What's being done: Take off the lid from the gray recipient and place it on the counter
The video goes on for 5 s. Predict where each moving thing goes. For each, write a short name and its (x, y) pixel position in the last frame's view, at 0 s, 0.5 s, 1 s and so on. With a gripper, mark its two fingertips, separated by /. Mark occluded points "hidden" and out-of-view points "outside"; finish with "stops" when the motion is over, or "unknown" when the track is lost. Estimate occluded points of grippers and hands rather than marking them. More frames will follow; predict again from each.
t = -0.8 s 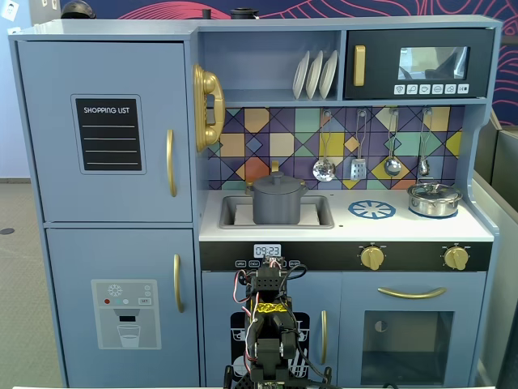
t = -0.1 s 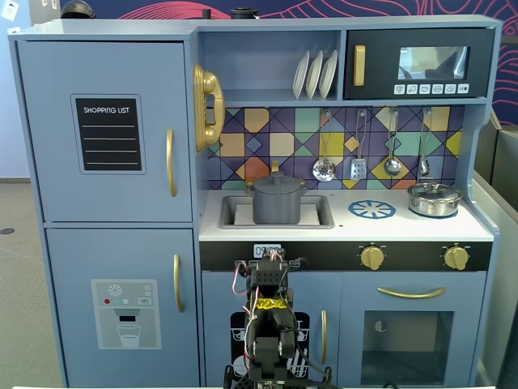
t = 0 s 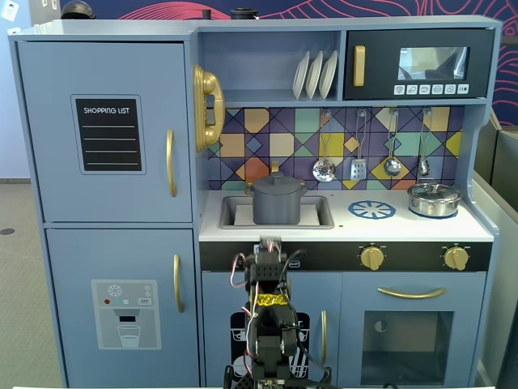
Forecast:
gray pot lid: (278, 183) (278, 183) (278, 183) (278, 183) (278, 183) (278, 183) (302, 178) (331, 172) (353, 194) (363, 217) (363, 222)
black robot gripper: (274, 269)/(267, 269) (271, 202)/(263, 202) (291, 182)/(273, 182) (289, 180)/(272, 180) (285, 177)/(273, 177) (280, 176)/(274, 176) (305, 171)/(298, 171) (333, 166)/(327, 165) (355, 187)/(349, 185) (366, 211)/(359, 208) (367, 216)/(360, 212)

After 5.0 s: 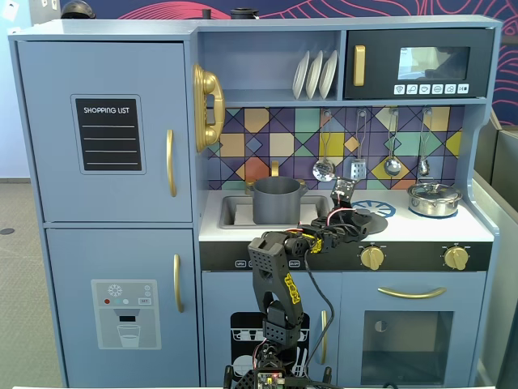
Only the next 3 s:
black robot gripper: (367, 216)/(360, 212) (372, 220)/(359, 213) (380, 218)/(365, 210) (327, 245)/(315, 241) (289, 271)/(281, 270) (278, 288)/(273, 288) (276, 290)/(271, 290)

